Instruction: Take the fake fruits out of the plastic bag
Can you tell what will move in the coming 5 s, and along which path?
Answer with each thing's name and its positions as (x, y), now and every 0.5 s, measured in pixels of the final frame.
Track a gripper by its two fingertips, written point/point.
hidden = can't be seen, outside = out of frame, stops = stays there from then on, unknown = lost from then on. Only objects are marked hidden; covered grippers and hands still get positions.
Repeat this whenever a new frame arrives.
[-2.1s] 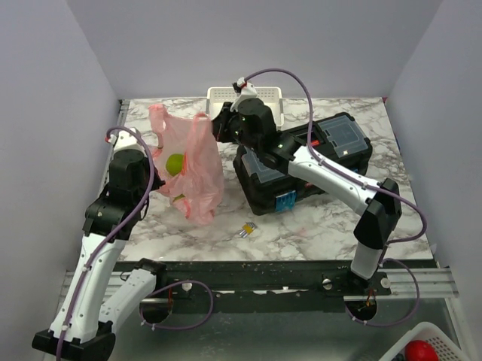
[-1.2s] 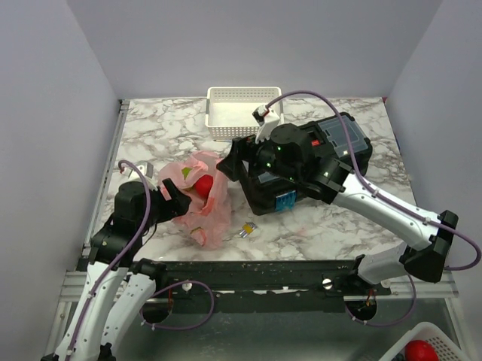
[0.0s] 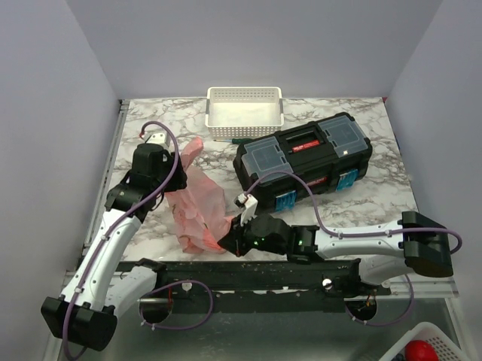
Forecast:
robot's left gripper: (173, 177)/(185, 175) (164, 191)/(192, 190) (166, 193)/(188, 191) (170, 195)/(178, 193) (172, 195)/(172, 194) (171, 198)/(172, 198) (175, 202)/(190, 201) (190, 184)/(190, 184) (176, 185)/(180, 183) (170, 194)/(189, 187) (178, 210)/(190, 208)
robot's right gripper: (219, 241)/(219, 240) (218, 232)/(238, 220) (203, 201)/(225, 186) (186, 214)/(190, 211) (201, 197)/(219, 187) (181, 200)/(196, 188) (183, 211)/(188, 208) (185, 221)/(194, 218) (193, 230)/(206, 224) (198, 225)/(214, 218) (193, 203)/(202, 200)

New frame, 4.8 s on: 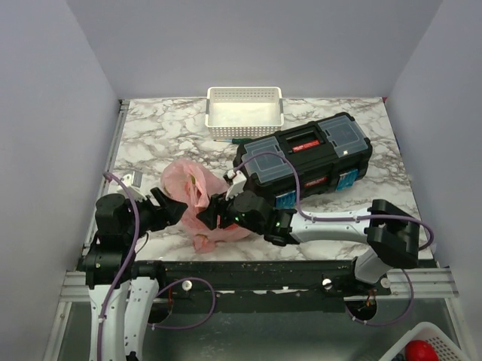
pink plastic bag: (200, 206) (210, 205) (217, 205) (213, 204) (205, 201) (198, 196) (199, 195) (200, 194) (200, 194) (202, 193) (204, 193)
dark green fake lime: hidden (210, 204) (210, 204) (208, 204) (206, 200) (206, 194) (206, 193) hidden (207, 193) hidden hidden
robot's left gripper: (171, 208)/(186, 204) (191, 215)/(202, 213) (206, 199)/(211, 199) (205, 196)/(209, 195) (200, 194)/(203, 193) (178, 201)/(181, 198) (192, 198)/(199, 192) (179, 171)/(186, 162) (175, 182)/(185, 174) (195, 195)/(214, 195) (187, 186)/(207, 186)
robot's right gripper: (198, 213)/(210, 208) (181, 182)/(189, 179) (183, 181)/(192, 179) (201, 193)/(214, 189) (200, 208)/(204, 206) (217, 195)/(228, 191) (200, 215)/(212, 205) (213, 246)/(220, 238) (198, 229)/(213, 216) (201, 224)/(216, 212) (211, 233)/(226, 222)

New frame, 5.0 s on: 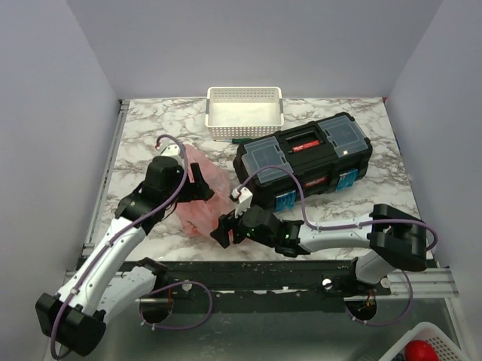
pink plastic bag: (204, 193) (200, 192) (197, 190) (199, 191) (205, 197) (208, 200) (205, 201) (202, 203) (203, 195) (204, 200) (204, 210)
dark green fake lime: hidden hidden hidden (212, 188) (209, 191) (208, 193) (202, 190) (195, 197) hidden (216, 204) (215, 205)
red fake fruit: hidden hidden hidden (203, 179) (201, 183) (200, 185) (190, 185) (182, 188) hidden (208, 193) (206, 195)
yellow-green fake pear: hidden hidden hidden hidden (188, 169) hidden hidden hidden hidden (193, 180) (191, 183)
robot's left gripper: (187, 187)/(207, 186) (162, 159)/(162, 159) (140, 151)/(140, 152) (136, 165)/(165, 162) (153, 186)/(181, 180) (159, 193)/(180, 182) (157, 171)/(157, 171) (154, 176)/(155, 176) (181, 155)/(181, 155) (184, 157)/(185, 157) (136, 180)/(162, 176)
robot's right gripper: (211, 233)/(226, 222) (223, 239)/(223, 239) (233, 222)/(233, 222) (218, 245)/(230, 227) (205, 226)/(221, 211) (198, 211)/(215, 199) (195, 214)/(214, 201) (193, 212)/(194, 211) (208, 204)/(208, 204) (204, 205)/(204, 205) (187, 257)/(193, 246)

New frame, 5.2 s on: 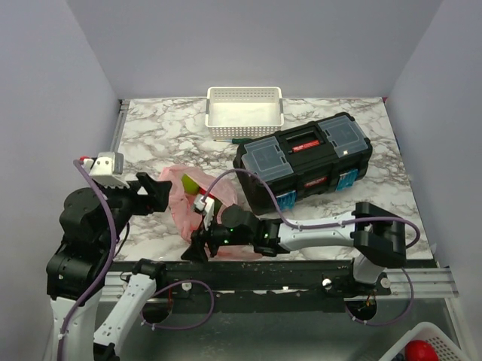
pink plastic bag: (204, 212) (218, 214) (221, 217) (218, 218) (211, 215) (213, 214) (216, 211) stops
robot's left gripper: (143, 180)/(170, 180) (193, 192)/(209, 200) (208, 197)/(216, 199) (194, 205)/(207, 206) (180, 224)/(195, 217) (187, 216)/(203, 209) (188, 208)/(204, 202) (187, 215)/(203, 207) (180, 218)/(197, 209) stops
robot's right gripper: (182, 255)/(190, 240) (197, 232)/(207, 221) (213, 225)/(216, 223) (208, 217)/(215, 213) (212, 226)/(224, 218) (214, 227)/(225, 218) (202, 213)/(212, 206) (204, 205)/(221, 194) (201, 200)/(218, 188) (203, 200)/(222, 188) (198, 202)/(215, 192)

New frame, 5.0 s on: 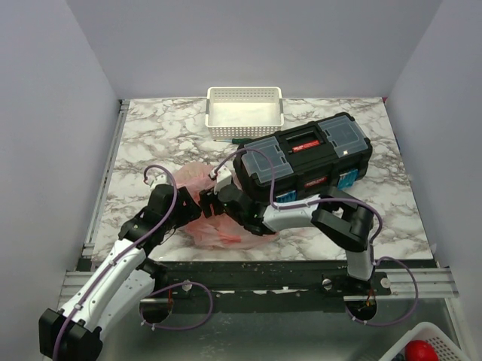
red fake fruit: hidden hidden hidden (215, 187) (215, 188) (205, 188) (198, 190) hidden (198, 192) stops
yellow-green fake pear: hidden hidden hidden (204, 185) hidden (188, 189) hidden hidden hidden hidden hidden
robot's left gripper: (183, 215)/(200, 208) (196, 208)/(211, 204) (193, 196)/(214, 203) (163, 175)/(191, 177) (175, 184)/(191, 183) (168, 186)/(168, 186) (175, 191)/(175, 191) (177, 192)/(178, 192) stops
robot's right gripper: (199, 203)/(215, 193) (209, 212)/(226, 202) (212, 207)/(230, 196) (214, 202)/(232, 194) (215, 207)/(235, 199) (206, 203)/(226, 193) (203, 205)/(224, 194) (198, 199)/(215, 189) (205, 195)/(223, 185) (206, 202)/(225, 191) (197, 191)/(215, 181)

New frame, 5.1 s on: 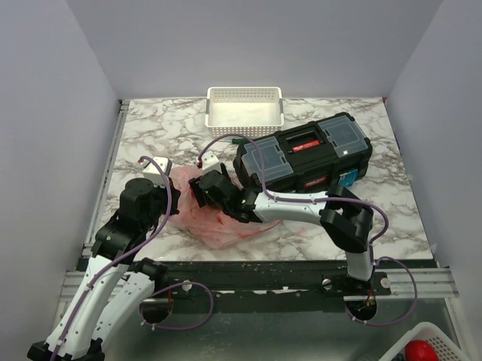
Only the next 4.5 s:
robot's right gripper: (198, 191)/(215, 181) (200, 197)/(219, 187) (202, 196)/(217, 187) (194, 191)/(209, 183) (208, 120)/(226, 116) (216, 92)/(233, 89) (232, 100)/(249, 97) (230, 105)/(252, 101) (220, 110)/(246, 103) (205, 176)/(226, 165)

